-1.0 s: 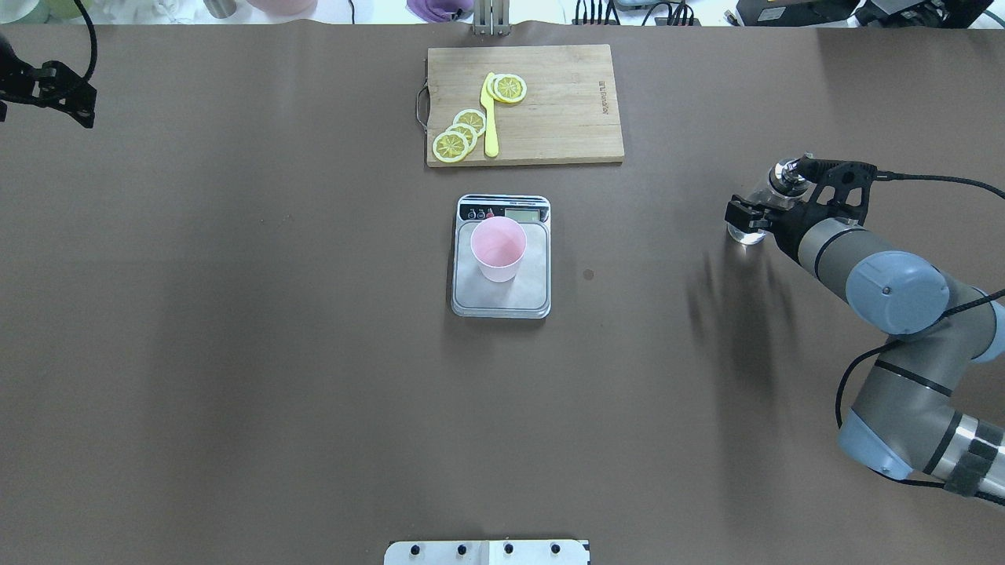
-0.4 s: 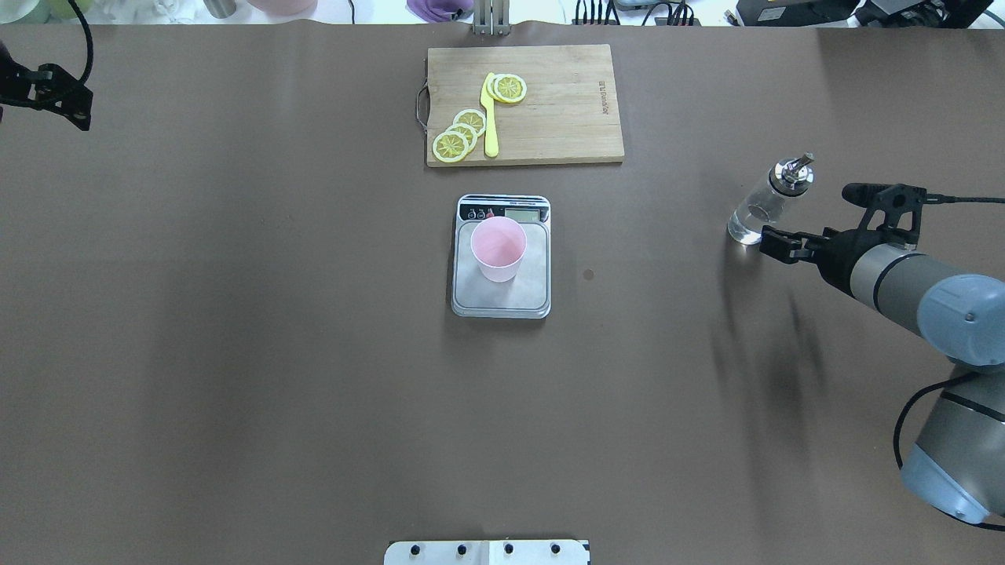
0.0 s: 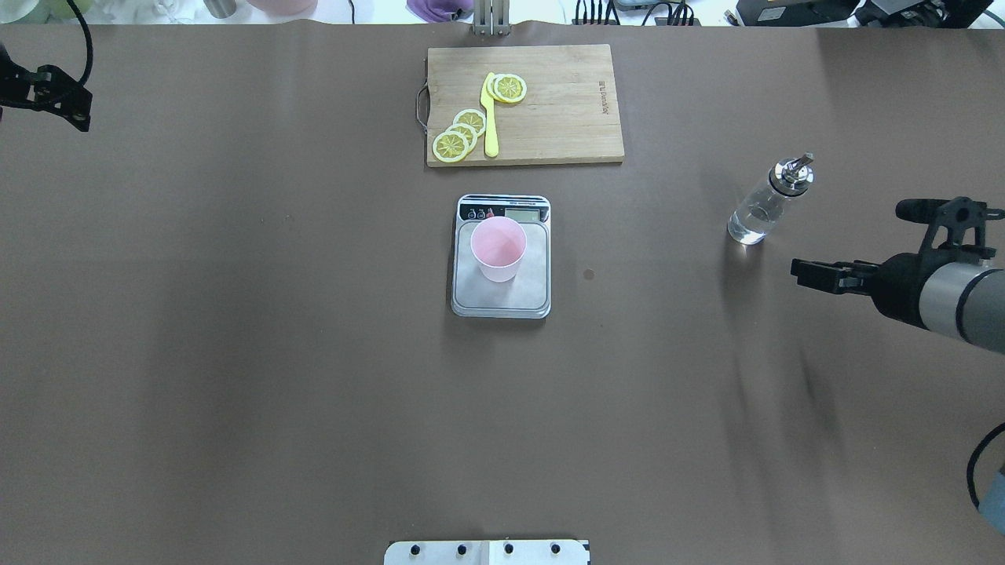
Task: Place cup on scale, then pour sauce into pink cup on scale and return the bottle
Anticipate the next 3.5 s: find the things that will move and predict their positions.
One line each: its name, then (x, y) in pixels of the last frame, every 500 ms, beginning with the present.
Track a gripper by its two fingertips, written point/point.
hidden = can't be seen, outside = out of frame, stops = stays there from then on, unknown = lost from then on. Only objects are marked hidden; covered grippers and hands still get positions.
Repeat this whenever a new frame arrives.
robot's left gripper: (1, 117)/(82, 124) (0, 119)/(80, 129) (4, 108)/(83, 120) outside outside outside outside outside
robot's right gripper: (795, 263)/(852, 264) (899, 191)/(957, 202) (992, 149)/outside outside outside outside outside outside

